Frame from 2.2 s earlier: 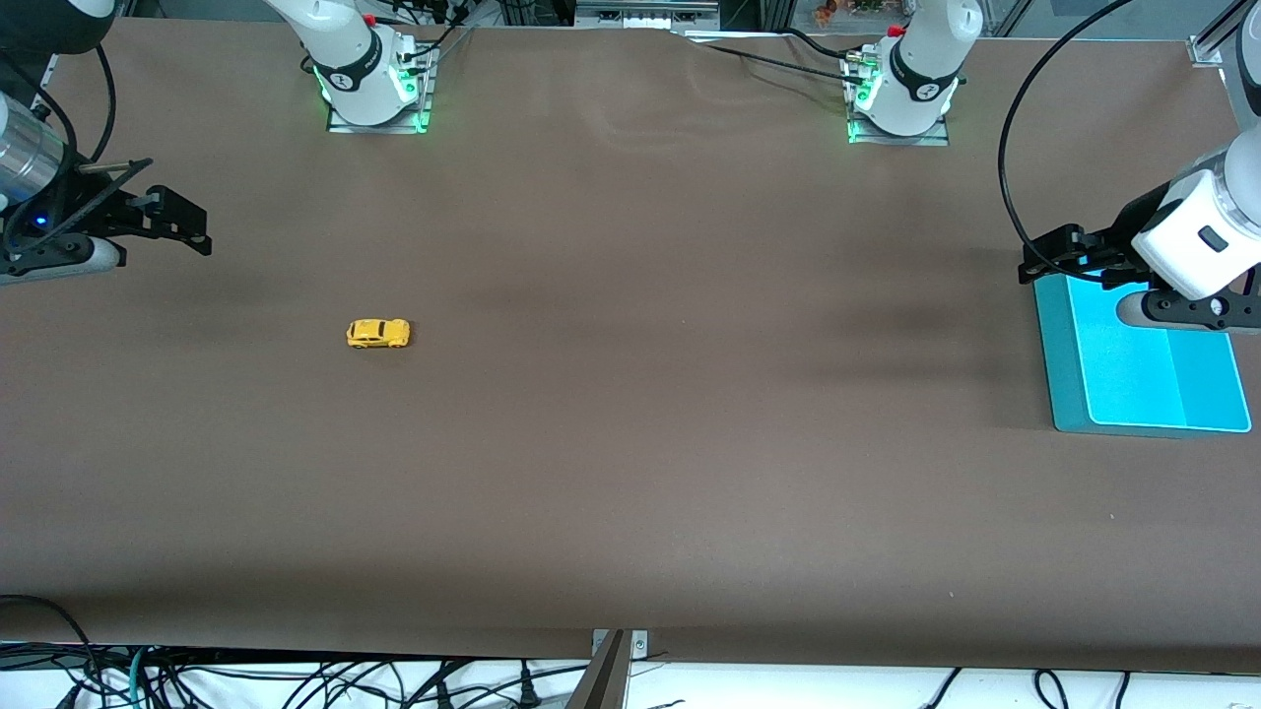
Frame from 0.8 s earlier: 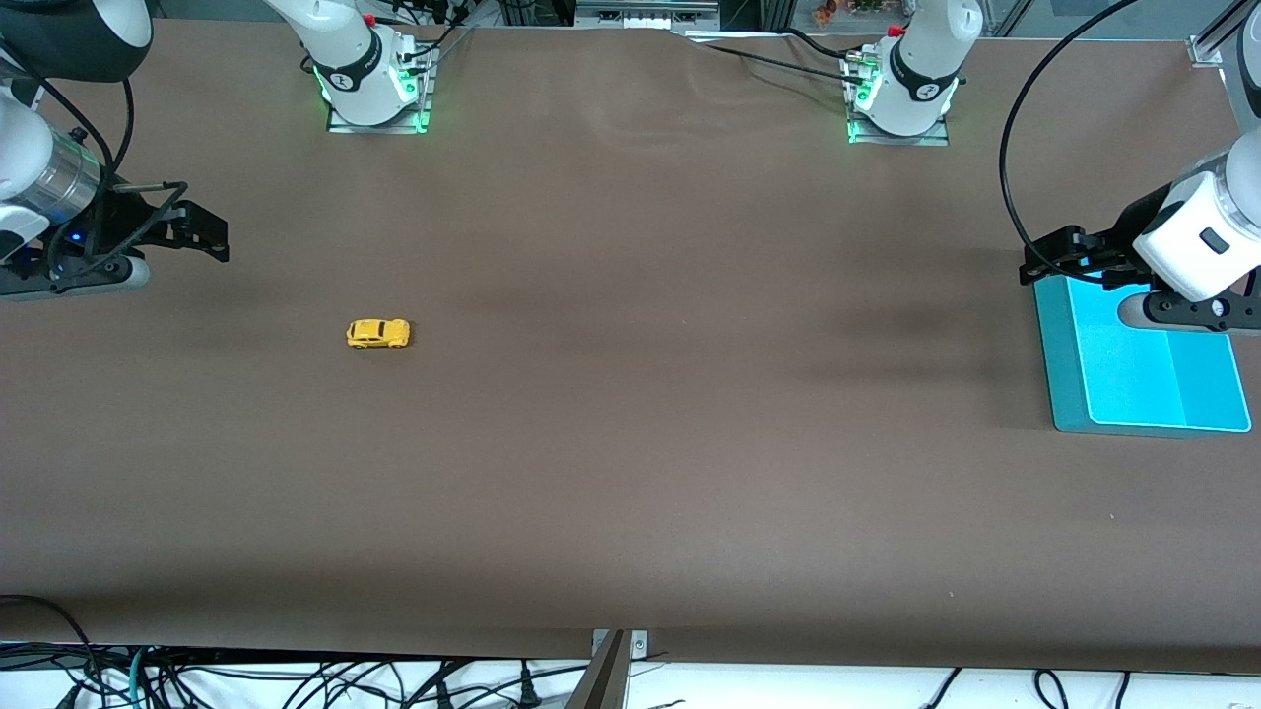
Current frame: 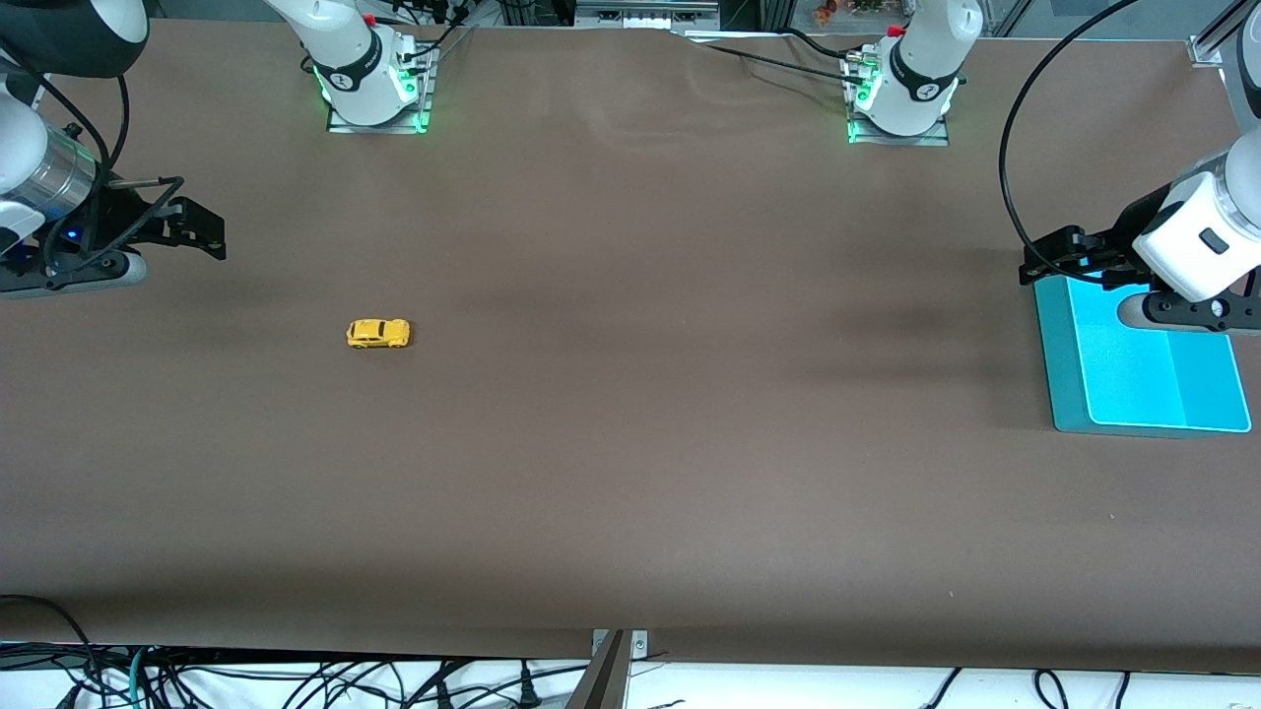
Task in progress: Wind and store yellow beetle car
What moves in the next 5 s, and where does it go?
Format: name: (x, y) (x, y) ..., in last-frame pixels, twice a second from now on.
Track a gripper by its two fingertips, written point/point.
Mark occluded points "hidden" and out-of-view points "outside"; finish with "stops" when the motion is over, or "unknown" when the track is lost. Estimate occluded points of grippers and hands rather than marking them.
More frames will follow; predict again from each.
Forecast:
robot's left gripper: (1025, 275)/(1101, 281) (1025, 275)/(1101, 281) (1025, 275)/(1101, 281) (1025, 275)/(1101, 281) (1025, 275)/(1101, 281) (1023, 275)/(1099, 281) (1021, 275)/(1096, 281) (1019, 275)/(1095, 281) (1015, 272)/(1090, 290) (1014, 265)/(1085, 299) (1006, 261)/(1067, 310)
robot's right gripper: (142, 262)/(220, 253) (143, 262)/(221, 252) (147, 262)/(224, 251) (152, 262)/(228, 249) (213, 256)/(285, 234) (277, 300)/(327, 258) (325, 340)/(348, 288) (356, 367)/(363, 317) (359, 356)/(364, 310) (362, 351)/(368, 309) (366, 349)/(370, 318)

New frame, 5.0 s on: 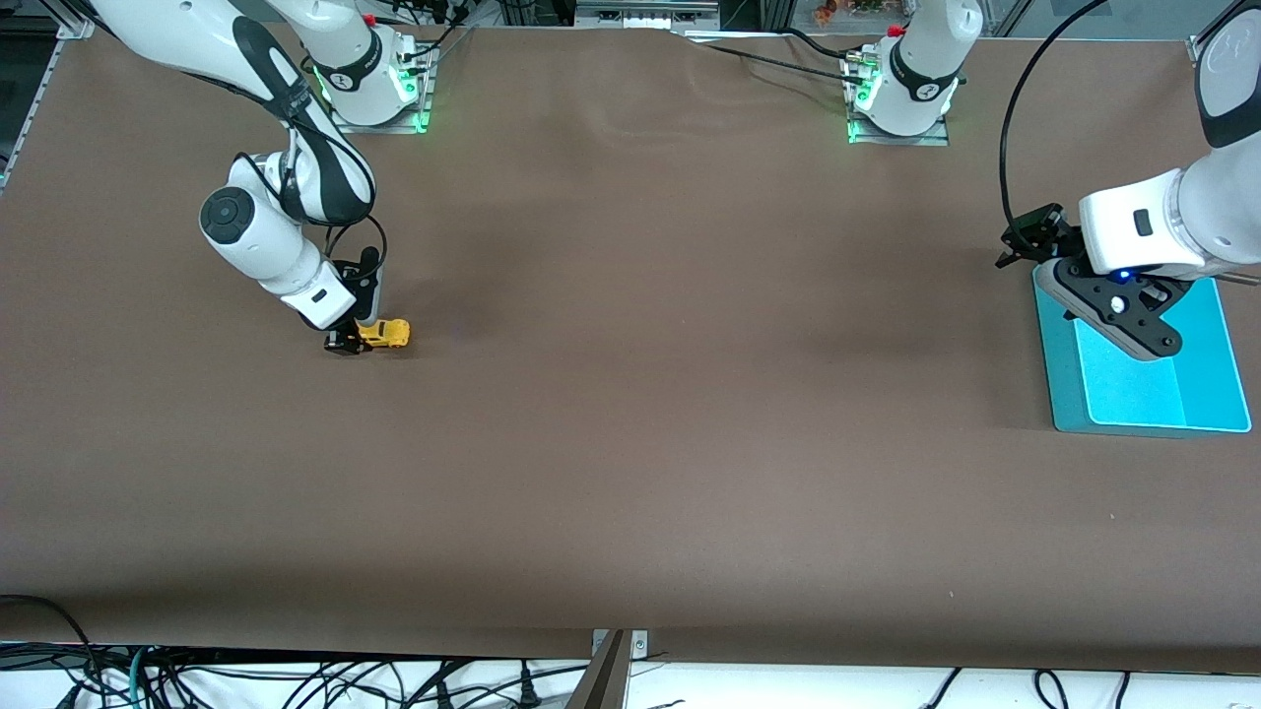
yellow toy beetle car: (378, 333) (378, 333) (376, 334) (372, 335) (364, 335) (335, 337) (301, 334) (282, 332) (272, 331) (280, 331) (295, 331)
robot's left gripper: (1005, 261)/(1067, 310) (1011, 259)/(1062, 317) (997, 268)/(1044, 327) (985, 283)/(1029, 343) (975, 284)/(1017, 344) (972, 284)/(1014, 344) (968, 285)/(1009, 345) (964, 282)/(1002, 341) (964, 278)/(997, 339) stops
robot's right gripper: (366, 349)/(370, 317) (368, 345)/(370, 324) (367, 346)/(369, 324) (363, 346)/(365, 324) (353, 347)/(355, 325) (321, 348)/(323, 327) (286, 347)/(287, 325) (268, 344)/(270, 323) (258, 342)/(261, 321) (258, 343)/(260, 321) (253, 360)/(256, 322)

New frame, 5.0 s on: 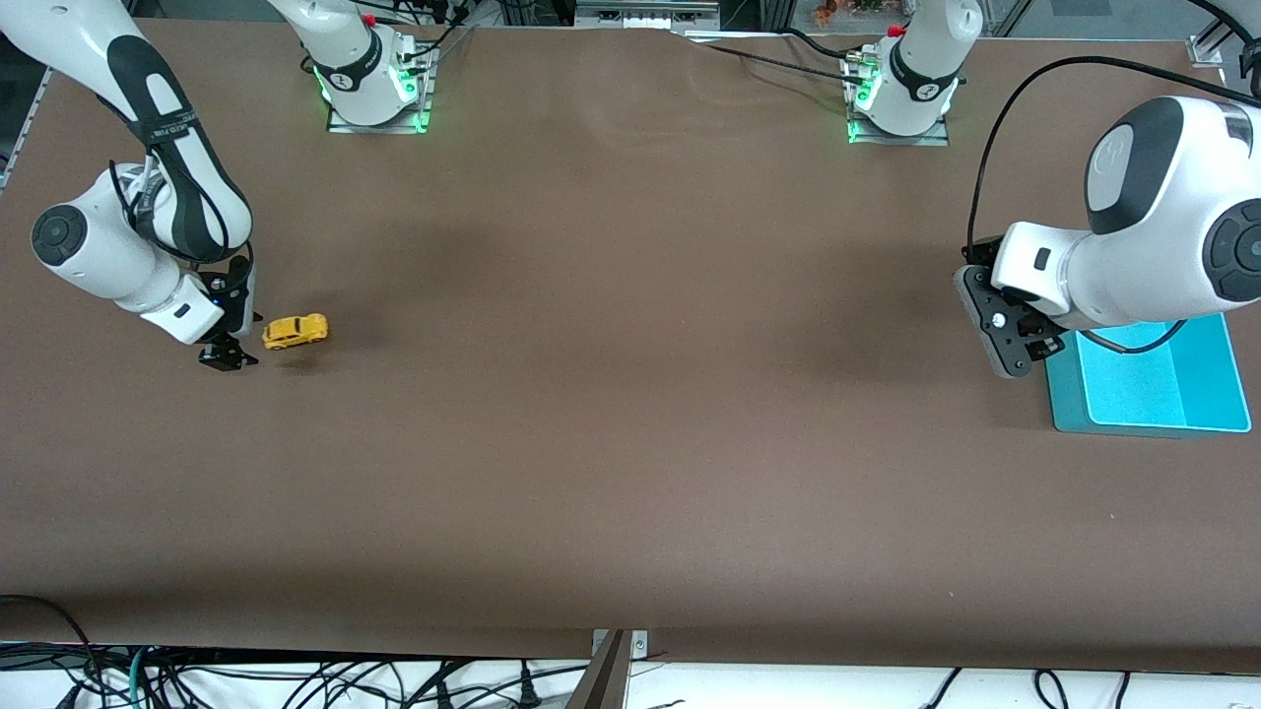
yellow toy beetle car: (296, 331) (444, 302) (596, 272) (714, 249) (736, 245) (759, 241) (776, 238) stops
robot's left gripper: (962, 276)/(991, 337) (962, 275)/(990, 337) (961, 272)/(986, 334) (953, 259)/(976, 318) (939, 258)/(954, 314) (874, 247)/(886, 300) (815, 220)/(830, 271) (782, 205)/(797, 253) (763, 194)/(778, 240) stops
robot's right gripper: (252, 361)/(256, 321) (244, 361)/(248, 312) (206, 348)/(219, 296) (164, 318)/(189, 261) (120, 280)/(168, 224) (132, 259)/(197, 217) (147, 243)/(215, 208) (140, 238)/(210, 208) (144, 241)/(213, 211) (146, 245)/(215, 216) (148, 251)/(216, 222)

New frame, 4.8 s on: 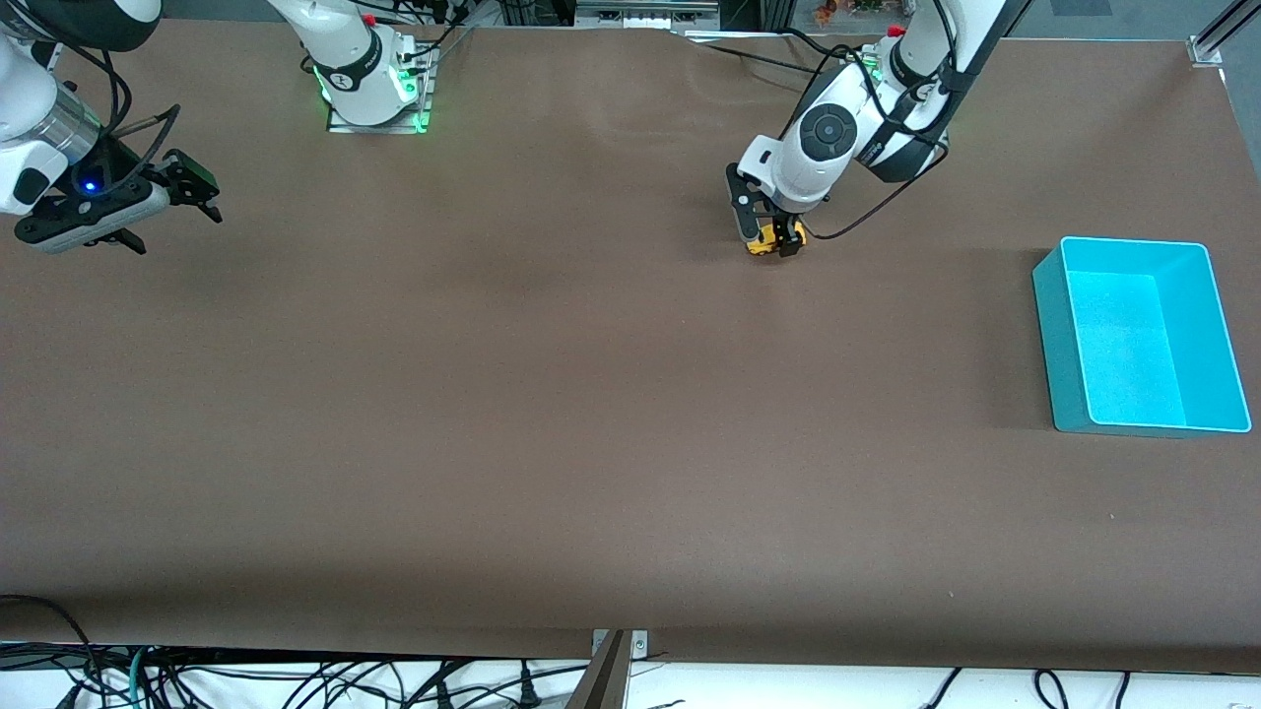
yellow toy beetle car: (776, 238) (776, 238) (776, 238) (778, 238) (781, 240) (858, 260) (935, 279) (1012, 299) (1091, 310) (1112, 324) (1108, 340)
robot's left gripper: (764, 201)/(777, 246) (764, 202)/(775, 247) (767, 207)/(779, 251) (776, 226)/(782, 247) (781, 226)/(787, 248) (807, 235)/(815, 257) (901, 274)/(909, 298) (1022, 286)/(1027, 312) (1119, 298)/(1120, 325) (1127, 313)/(1127, 338) (1120, 330)/(1120, 354)
robot's right gripper: (146, 248)/(215, 219) (152, 255)/(220, 226) (153, 255)/(221, 227) (153, 256)/(221, 229) (159, 239)/(231, 220) (146, 213)/(221, 198) stops

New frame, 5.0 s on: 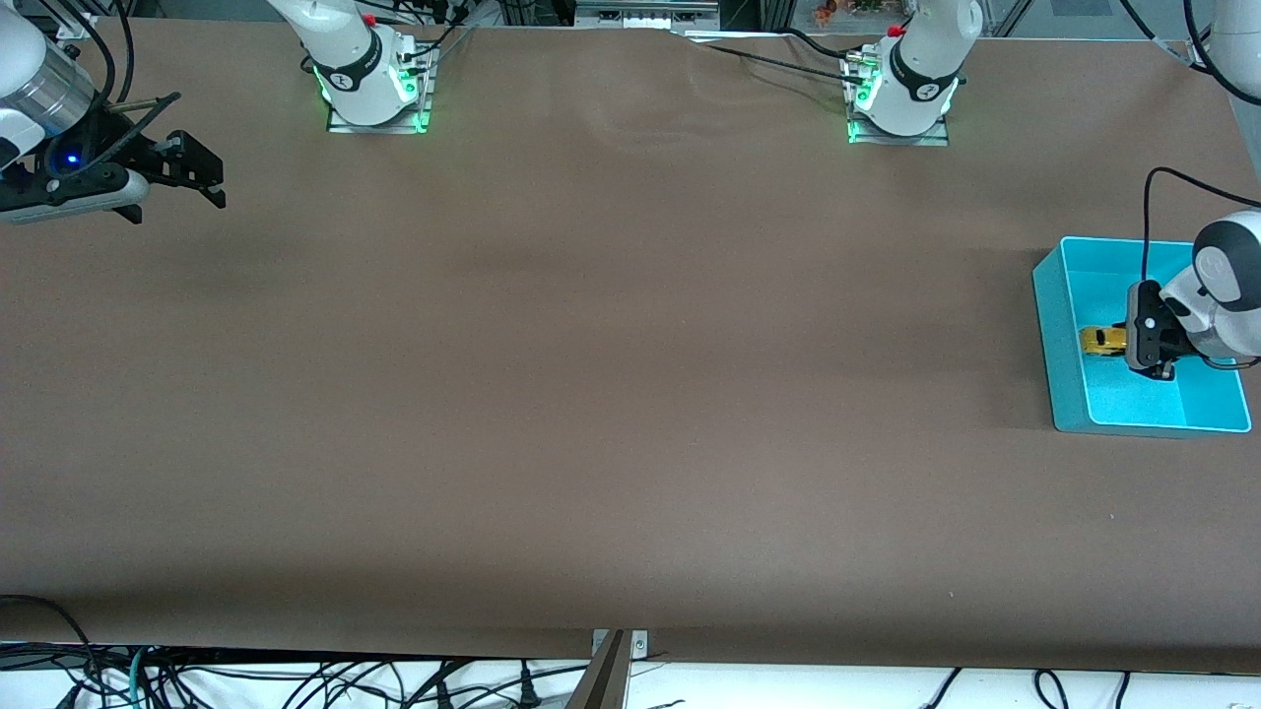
robot's left gripper: (1119, 331)/(1119, 355) (1110, 336)/(1109, 360) (1110, 335)/(1109, 362) (1135, 319)/(1134, 372) (1141, 305)/(1171, 364) (1089, 303)/(1152, 339) (1057, 283)/(1127, 289) (1060, 280)/(1130, 282) (1063, 273)/(1132, 277) (1055, 274)/(1123, 279) (1037, 272)/(1105, 280)

